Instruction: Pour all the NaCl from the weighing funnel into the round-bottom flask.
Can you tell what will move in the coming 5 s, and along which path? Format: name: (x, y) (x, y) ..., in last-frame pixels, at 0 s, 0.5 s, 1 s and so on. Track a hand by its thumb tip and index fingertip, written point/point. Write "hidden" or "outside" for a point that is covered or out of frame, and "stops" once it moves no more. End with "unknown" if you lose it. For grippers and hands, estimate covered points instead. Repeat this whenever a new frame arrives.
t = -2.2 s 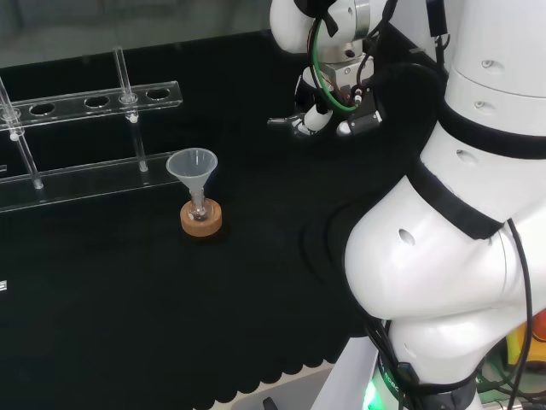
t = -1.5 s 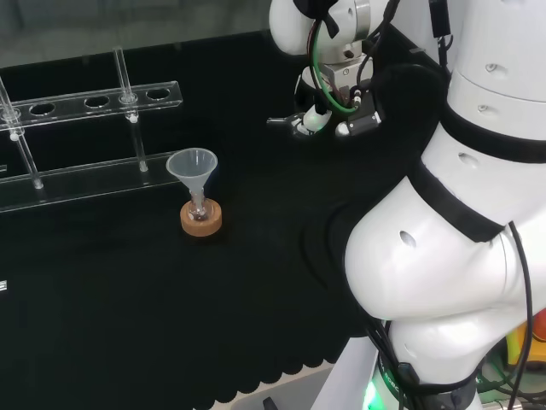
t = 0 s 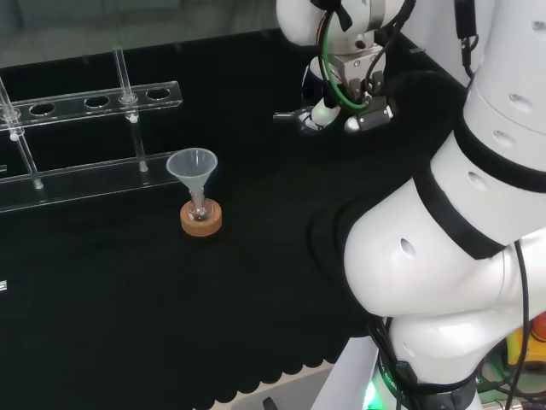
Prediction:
glass weighing funnel: (305, 119) (295, 118) (285, 117) (274, 117) (260, 121) (245, 127) (233, 135) (230, 144) (232, 147) (234, 144) (235, 141)
robot hand: (308, 126)/(307, 107) (299, 125)/(297, 106) (290, 124)/(288, 105) (280, 125)/(277, 105) (266, 128)/(263, 109) (253, 134)/(248, 114) (242, 141)/(234, 122) (239, 151)/(230, 131) (242, 152)/(232, 133) (242, 148)/(232, 130) (242, 145)/(231, 127)

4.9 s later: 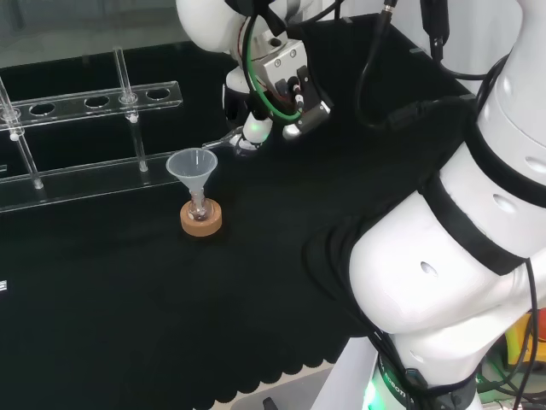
glass weighing funnel: (235, 141) (235, 140) (235, 139) (233, 137) (226, 137) (221, 140) (229, 140) (233, 134) (234, 130) (233, 126) (230, 123)
robot hand: (242, 145)/(231, 127) (242, 143)/(229, 124) (242, 142)/(227, 122) (240, 139)/(224, 120) (233, 139)/(217, 119) (228, 141)/(210, 122) (235, 142)/(216, 125) (241, 135)/(221, 120) (242, 131)/(222, 116) (243, 125)/(222, 111) (240, 121)/(219, 107)

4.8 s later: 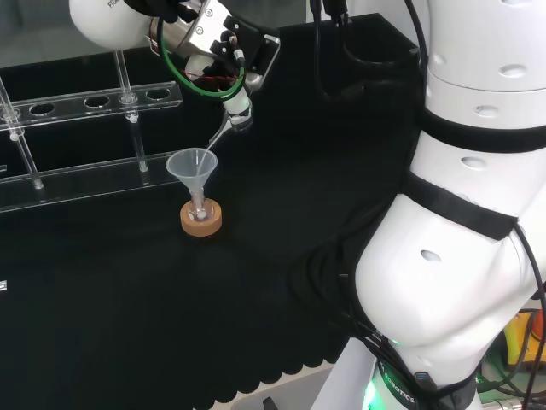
glass weighing funnel: (231, 124) (229, 122) (228, 120) (227, 118) (227, 116) (229, 116) (228, 114) (230, 111) (231, 108) (227, 105) (221, 99)
robot hand: (241, 122)/(220, 108) (239, 120)/(218, 106) (237, 117)/(217, 104) (236, 114)/(217, 102) (237, 112)/(216, 101) (238, 111)/(218, 101) (237, 108)/(217, 100) (238, 104)/(218, 97) (238, 102)/(219, 95) (234, 98)/(215, 92) (228, 92)/(209, 87)

